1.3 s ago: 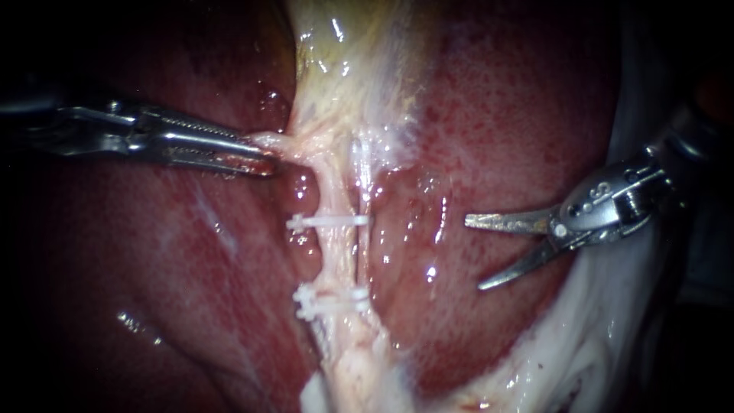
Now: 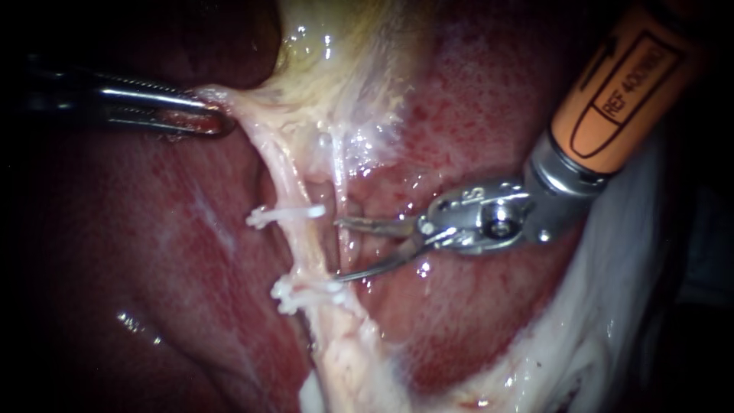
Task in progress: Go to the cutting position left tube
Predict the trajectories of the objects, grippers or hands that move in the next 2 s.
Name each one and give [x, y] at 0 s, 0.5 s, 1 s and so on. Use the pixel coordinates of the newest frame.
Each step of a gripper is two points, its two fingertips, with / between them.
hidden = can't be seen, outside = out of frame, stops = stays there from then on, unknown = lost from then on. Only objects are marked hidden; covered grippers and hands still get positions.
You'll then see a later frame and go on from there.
right gripper: [335, 223]/[335, 279] [318, 228]/[320, 281] [283, 238]/[289, 289] [249, 245]/[257, 295] [224, 242]/[227, 291]

